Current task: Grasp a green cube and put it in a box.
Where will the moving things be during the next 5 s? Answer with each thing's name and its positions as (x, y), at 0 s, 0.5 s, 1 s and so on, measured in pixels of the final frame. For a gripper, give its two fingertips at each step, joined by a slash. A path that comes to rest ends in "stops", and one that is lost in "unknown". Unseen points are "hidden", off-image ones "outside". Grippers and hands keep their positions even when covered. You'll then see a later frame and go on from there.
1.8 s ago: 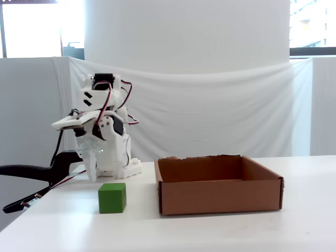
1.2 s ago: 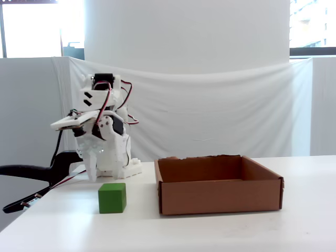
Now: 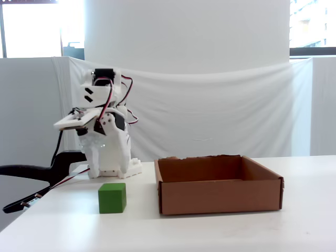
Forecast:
green cube: (112, 198) (112, 198) (112, 198) (112, 198) (112, 198) (112, 198) (112, 196) (113, 196) (113, 200) (113, 195) (132, 171)
gripper: (100, 195)/(113, 194) (97, 189)/(124, 188) (96, 206)/(124, 204) (101, 221)/(123, 219) (106, 223)/(122, 222) (106, 223)/(117, 222) (106, 219)/(114, 219) (107, 216)/(115, 216) (107, 221)/(115, 220) (107, 223)/(114, 222) (122, 195)/(129, 195)

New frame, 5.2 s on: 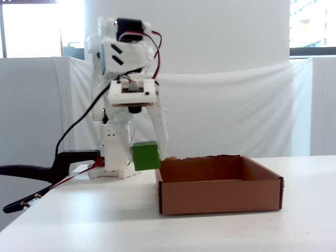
green cube: (145, 156) (193, 161) (191, 177) stops
gripper: (141, 180)/(148, 179) (184, 182)/(189, 181) (181, 198)/(187, 197) (179, 182)/(191, 181) (142, 161)/(150, 160) (111, 181)/(115, 181) (109, 200)/(113, 199) (107, 200)/(112, 200) (107, 200)/(112, 200) (107, 201)/(116, 200) (107, 201)/(116, 200)

